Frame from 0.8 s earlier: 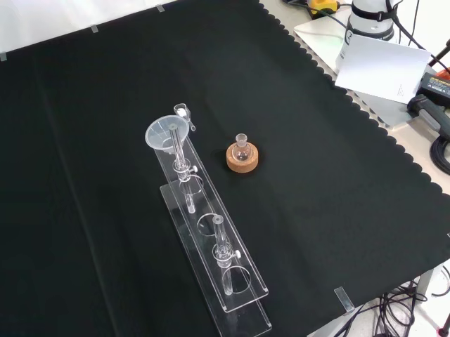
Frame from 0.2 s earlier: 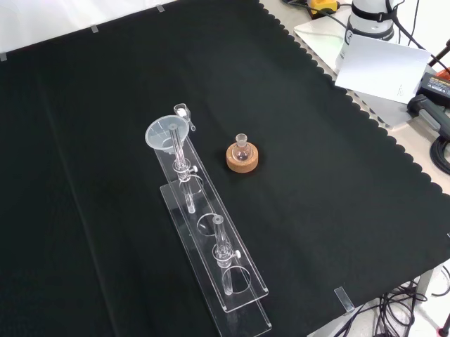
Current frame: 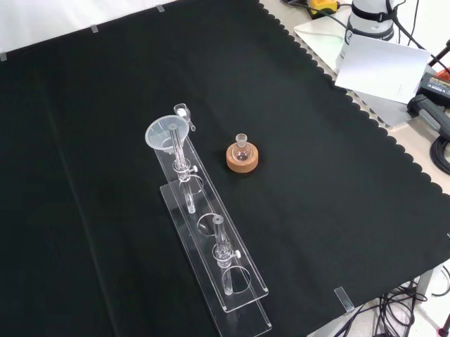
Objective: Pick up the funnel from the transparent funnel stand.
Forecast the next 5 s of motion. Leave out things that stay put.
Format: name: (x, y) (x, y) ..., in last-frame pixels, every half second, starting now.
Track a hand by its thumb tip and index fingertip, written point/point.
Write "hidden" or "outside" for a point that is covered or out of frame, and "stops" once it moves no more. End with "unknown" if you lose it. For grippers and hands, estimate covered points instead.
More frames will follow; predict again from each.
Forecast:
white five-fingered robot hand: outside (290, 21)/(195, 0) (276, 27)/(180, 0) (253, 45)/(156, 19) (233, 63)/(136, 41) (220, 87)/(125, 74) (215, 116)/(124, 114) (213, 127)/(125, 129) (211, 130)/(125, 134) (207, 132)/(125, 136) (204, 136)/(124, 138)

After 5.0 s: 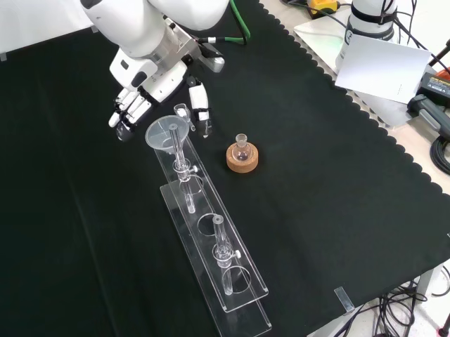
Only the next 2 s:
translucent plastic funnel: (167, 138) (167, 138) (167, 137) (167, 127) (171, 101)
white five-fingered robot hand: (204, 136)/(124, 138) (201, 137)/(127, 142) (198, 137)/(131, 144) (197, 129)/(137, 134) (204, 106)/(138, 106)

